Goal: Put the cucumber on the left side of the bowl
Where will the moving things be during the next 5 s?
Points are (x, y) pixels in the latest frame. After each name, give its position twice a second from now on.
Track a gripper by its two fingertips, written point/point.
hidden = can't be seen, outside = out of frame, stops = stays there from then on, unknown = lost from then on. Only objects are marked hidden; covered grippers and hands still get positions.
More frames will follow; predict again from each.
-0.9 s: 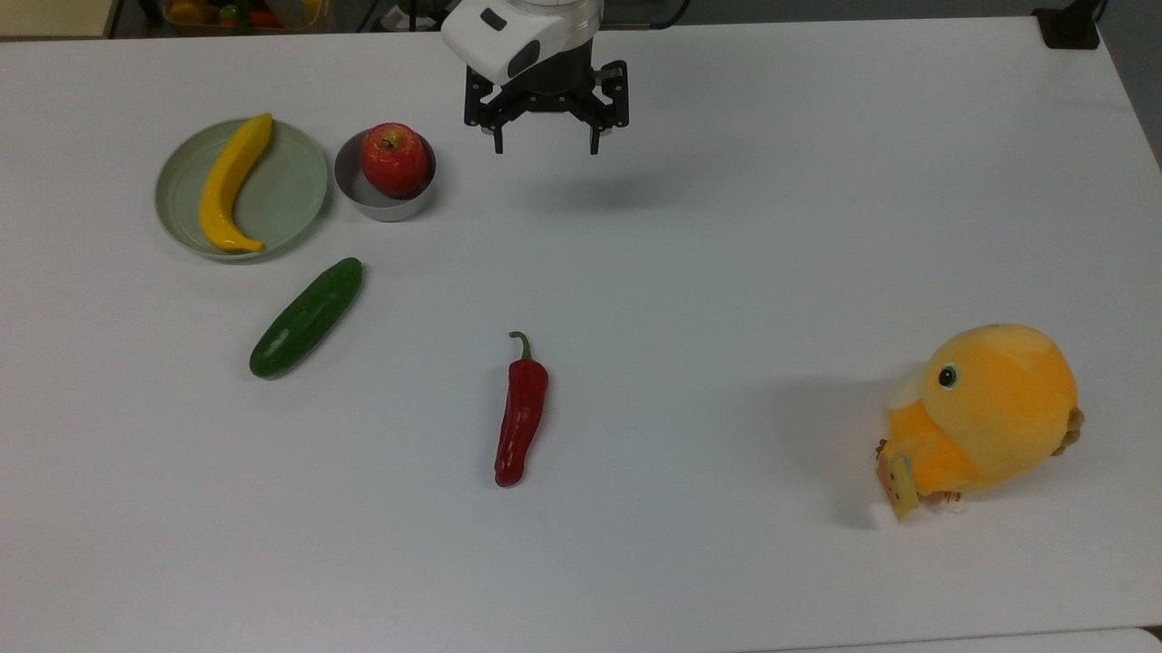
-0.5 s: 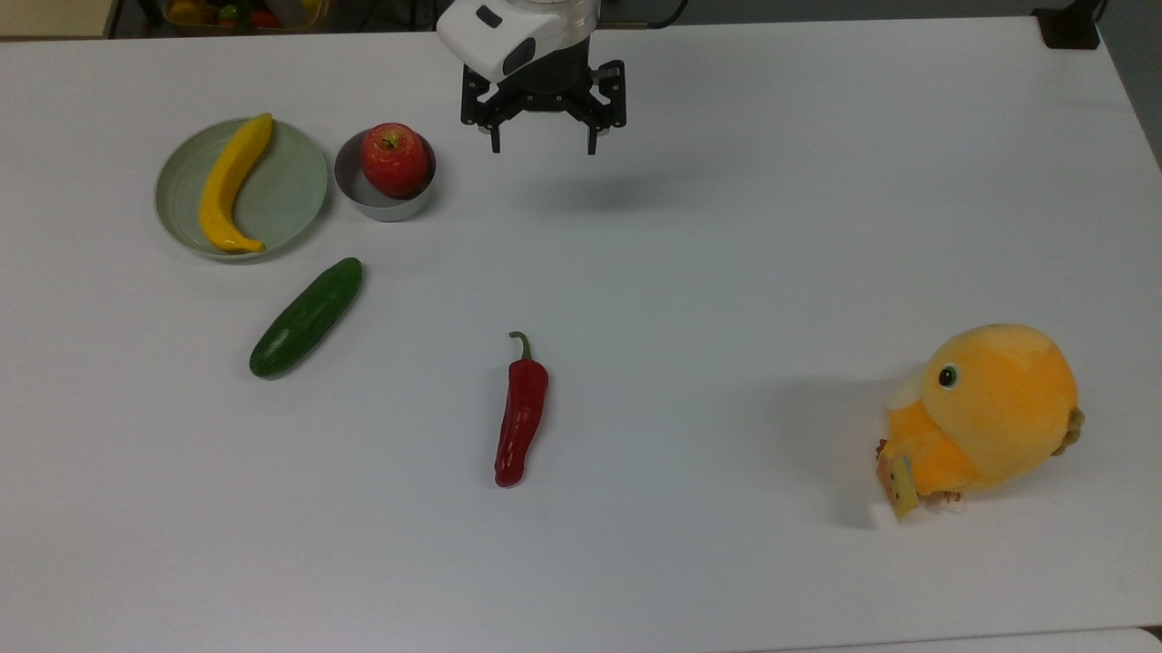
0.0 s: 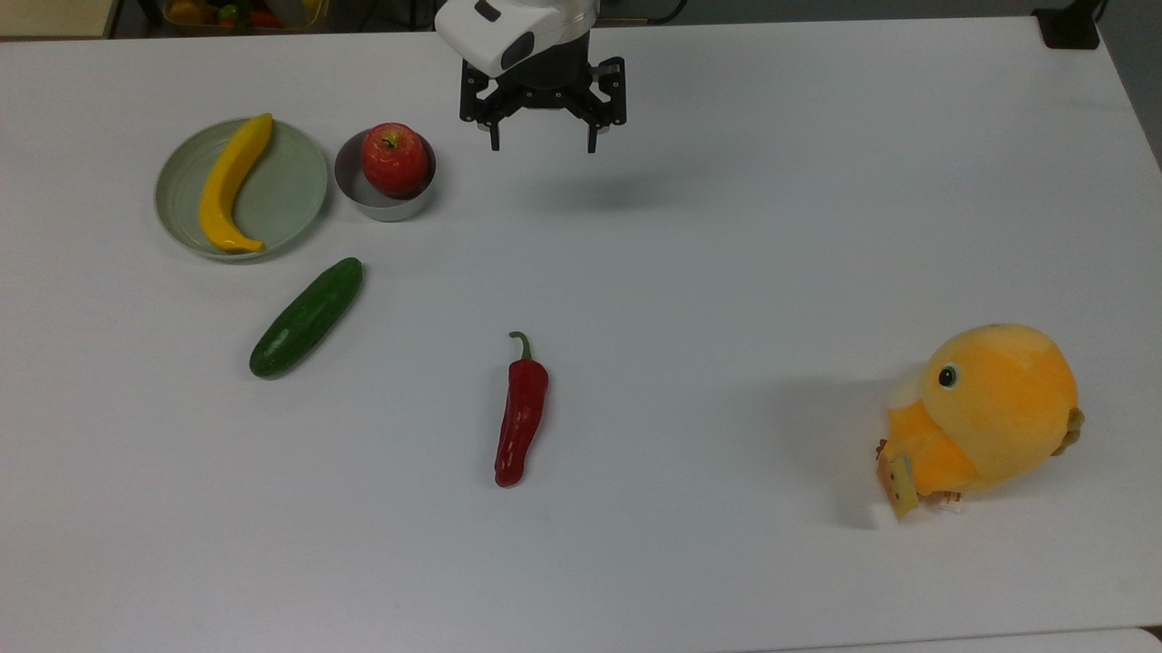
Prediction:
green cucumber: (305, 317) (305, 317) (305, 317) (305, 317) (305, 317) (303, 317) (295, 316) (284, 323) (349, 316) (455, 270) (500, 222)
gripper: (500, 142)/(588, 144) (474, 142)/(563, 149) (322, 173)/(401, 199) (225, 228)/(295, 265) (241, 283)/(305, 322) (257, 295)/(320, 334) (280, 314)/(312, 333) (266, 322)/(299, 341) (326, 325)/(363, 342) (432, 276)/(472, 289) (490, 218)/(530, 223)

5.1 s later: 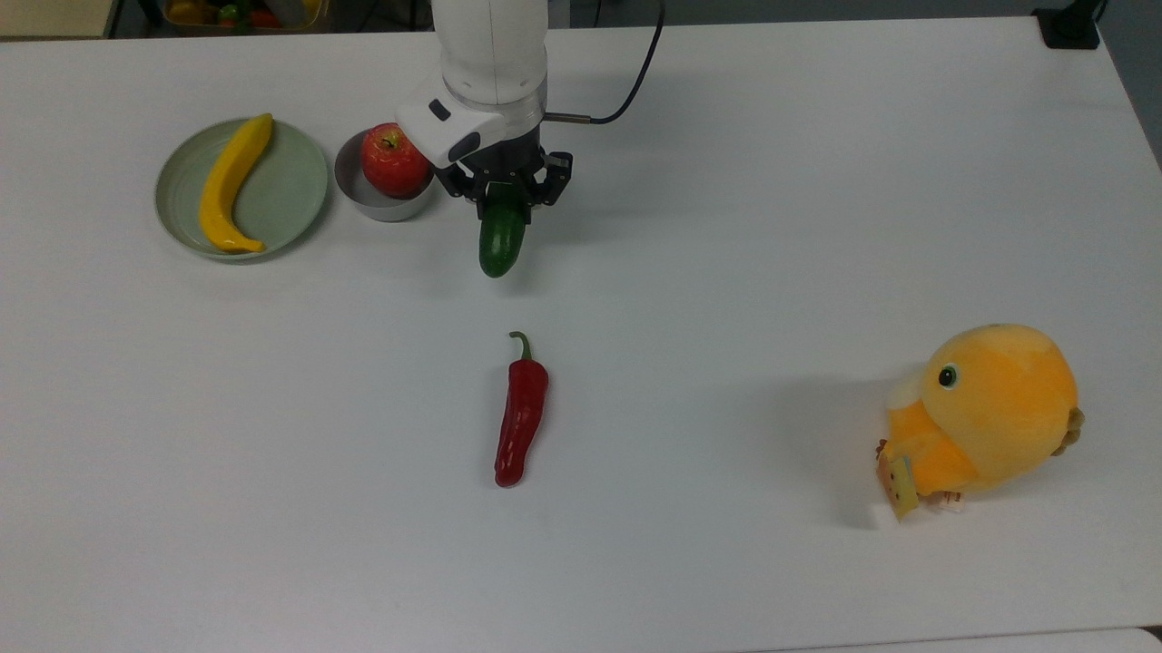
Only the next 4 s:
green cucumber: (507, 210) (484, 193) (466, 193) stops
gripper: (486, 213)/(526, 217) (468, 192)/(506, 192) (432, 188)/(488, 186) (420, 187)/(497, 186) (435, 172)/(520, 186) (449, 149)/(537, 161) (460, 152)/(546, 164) stops

